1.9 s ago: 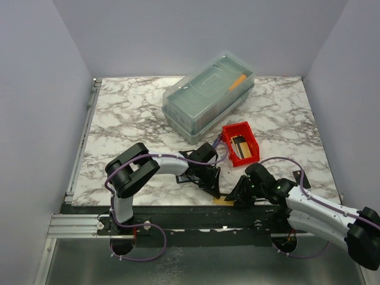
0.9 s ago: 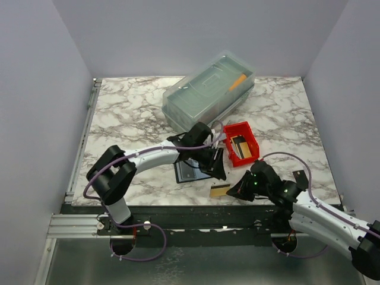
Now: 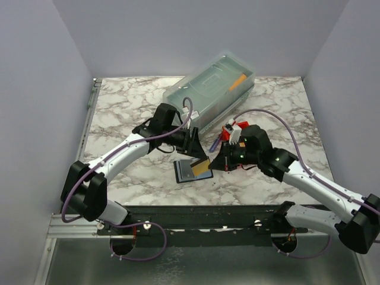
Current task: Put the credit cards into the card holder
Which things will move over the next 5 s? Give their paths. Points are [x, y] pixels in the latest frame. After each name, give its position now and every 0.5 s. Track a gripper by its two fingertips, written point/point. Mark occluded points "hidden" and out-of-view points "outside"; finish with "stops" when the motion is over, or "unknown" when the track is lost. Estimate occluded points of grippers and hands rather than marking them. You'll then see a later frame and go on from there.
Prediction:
gold credit card: [201, 166] [196, 173] [194, 175] [189, 170] [186, 168] [186, 170] [185, 171] [185, 167] [190, 153] [192, 145] [195, 151]
robot's left gripper: [201, 156]/[207, 157] [196, 167]/[201, 168] [196, 168]/[196, 168] [184, 162]/[184, 162] [188, 162]/[188, 162] [185, 165]/[185, 165] [181, 166]/[181, 166] [184, 161]/[184, 161] [189, 144]/[189, 144] [190, 141]/[190, 141] [187, 151]/[190, 147]
robot's right gripper: [209, 167]/[209, 167] [206, 170]/[206, 170] [206, 169]/[210, 168] [206, 165]/[207, 166] [208, 170]/[208, 170] [208, 170]/[208, 170] [208, 170]/[208, 170] [204, 168]/[210, 170] [196, 154]/[202, 156] [196, 153]/[197, 154] [198, 155]/[198, 155]

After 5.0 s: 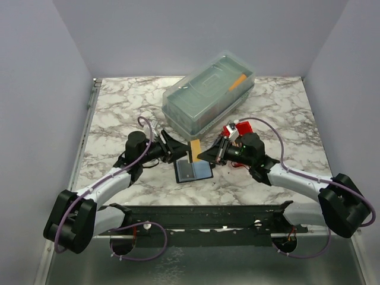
gold credit card: [195, 151] [202, 168] [202, 172] [201, 171] [201, 172] [201, 173] [199, 169] [200, 171] [199, 169] [196, 167] [196, 166]
robot's left gripper: [186, 152]/[190, 147] [168, 174]/[182, 164] [171, 171]/[184, 163] [175, 169]/[181, 165] stops
robot's right gripper: [199, 155]/[199, 155] [206, 171]/[206, 171] [207, 175]/[207, 175] [205, 174]/[205, 174] [206, 175]/[206, 175] [206, 177]/[206, 177] [203, 172]/[203, 172] [205, 173]/[205, 173] [203, 172]/[203, 172] [201, 170]/[201, 170] [201, 169]/[201, 169]

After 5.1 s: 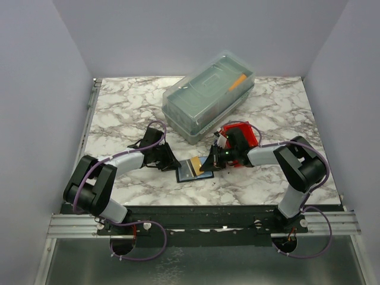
gold credit card: [196, 166] [195, 166] [194, 167] [192, 167] [190, 168] [189, 168] stops
robot's left gripper: [176, 167]/[179, 165] [176, 168]/[179, 165] [175, 168]/[179, 165] [167, 173]/[174, 170] [172, 171]/[176, 169] [172, 171]/[176, 169] [172, 172]/[177, 169] [171, 172]/[180, 167] [163, 168]/[177, 162] [174, 160]/[189, 159] [180, 161]/[194, 161]
robot's right gripper: [201, 169]/[201, 169] [202, 168]/[202, 168] [196, 170]/[197, 170] [198, 166]/[202, 167] [192, 163]/[196, 164] [184, 166]/[188, 167] [189, 168]/[195, 169] [190, 163]/[201, 165] [264, 122]/[279, 136] [306, 163]/[311, 183] [303, 162]/[308, 179]

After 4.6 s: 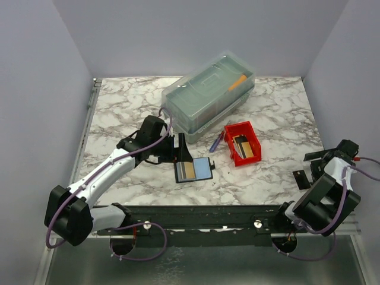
black credit card: [302, 179] [302, 179] [302, 179] [302, 179] [302, 179] [298, 176] [295, 172] [294, 172] [294, 172] [270, 174] [256, 175]
robot's left gripper: [178, 160]/[192, 160] [181, 159]/[195, 160] [184, 154]/[198, 155] [191, 157]/[205, 161] [193, 159]/[206, 163] [193, 159]/[206, 163] [193, 159]/[206, 163] [193, 158]/[207, 163] [199, 164]/[212, 173] [201, 163]/[214, 171] [201, 163]/[215, 171]
robot's right gripper: [306, 162]/[311, 182] [300, 161]/[304, 177] [263, 160]/[273, 178] [315, 167]/[321, 187] [306, 177]/[309, 192] [299, 176]/[302, 185] [264, 171]/[272, 181] [303, 161]/[311, 175] [306, 167]/[310, 175] [266, 170]/[270, 177] [271, 170]/[274, 175]

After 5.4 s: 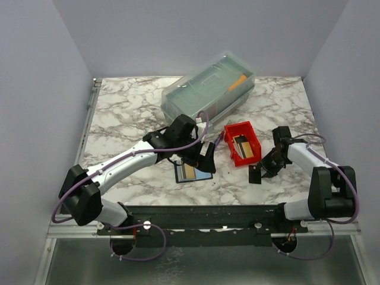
black credit card: [255, 175] [250, 177] [249, 175] [249, 175] [249, 175] [249, 175] [250, 176] [250, 176] [248, 176] [232, 181] [220, 183]
red plastic bin: [242, 144] [242, 144] [242, 144] [242, 144] [242, 144] [242, 144] [242, 144] [242, 144] [242, 144] [238, 143] [230, 143]
blue and red pen: [217, 141] [217, 141] [217, 141] hidden hidden hidden hidden hidden hidden [216, 139] [209, 136]
robot's left gripper: [201, 164]/[215, 172] [208, 170]/[221, 173] [223, 178]/[233, 177] [232, 171]/[236, 171] [235, 175]/[239, 174] [239, 173]/[244, 172] [244, 178]/[249, 176] [238, 174]/[248, 174] [227, 170]/[238, 174] [218, 166]/[229, 170] [202, 167]/[214, 169]
robot's right gripper: [257, 172]/[261, 176] [242, 180]/[249, 185] [260, 174]/[262, 176] [261, 172]/[261, 172] [260, 172]/[260, 172] [260, 172]/[260, 172] [252, 171]/[252, 171] [259, 168]/[263, 171] [257, 169]/[262, 173] [239, 174]/[244, 177] [224, 184]/[231, 187]

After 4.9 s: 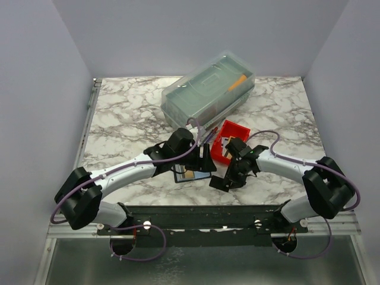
black credit card: [220, 183] [220, 183] [216, 189] [214, 191] [212, 192] [211, 193] [211, 195] [212, 198] stops
robot's left gripper: [205, 168]/[216, 169] [198, 165]/[209, 166] [194, 163]/[206, 164] [192, 166]/[204, 167] [191, 167]/[202, 167] [191, 167]/[203, 168] [191, 169]/[203, 169] [192, 173]/[203, 173] [205, 192]/[210, 193] [212, 193]/[214, 193] [211, 195]/[211, 195]
robot's right gripper: [224, 184]/[230, 187] [226, 174]/[235, 178] [217, 183]/[227, 186] [212, 190]/[222, 193] [209, 195]/[219, 197] [211, 180]/[223, 184] [211, 184]/[222, 186] [213, 187]/[226, 190] [213, 201]/[228, 206] [212, 207]/[223, 211] [210, 205]/[219, 210]

